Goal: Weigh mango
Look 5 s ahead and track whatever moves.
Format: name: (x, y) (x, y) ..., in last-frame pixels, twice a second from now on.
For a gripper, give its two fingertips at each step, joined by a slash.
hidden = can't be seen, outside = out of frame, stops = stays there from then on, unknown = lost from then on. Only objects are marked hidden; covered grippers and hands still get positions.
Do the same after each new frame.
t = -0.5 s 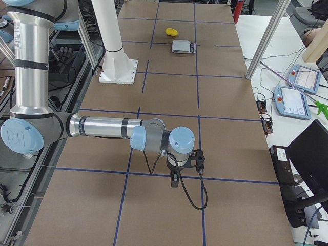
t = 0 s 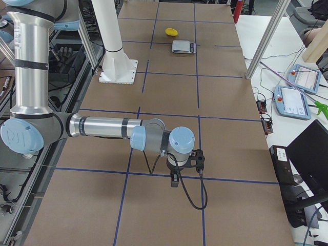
yellow mango: (172, 32) (172, 32) (172, 32) (172, 32) (172, 32) (172, 32) (172, 32) (173, 31) (176, 29) (185, 35) (186, 38)
right gripper: outside outside (186, 18)/(186, 16) (182, 21)/(183, 19) (175, 27)/(176, 24) (171, 31)/(172, 27) (170, 34)/(171, 30) (170, 34)/(171, 30) (174, 32)/(175, 28) (184, 38)/(185, 34) (185, 41)/(185, 37)

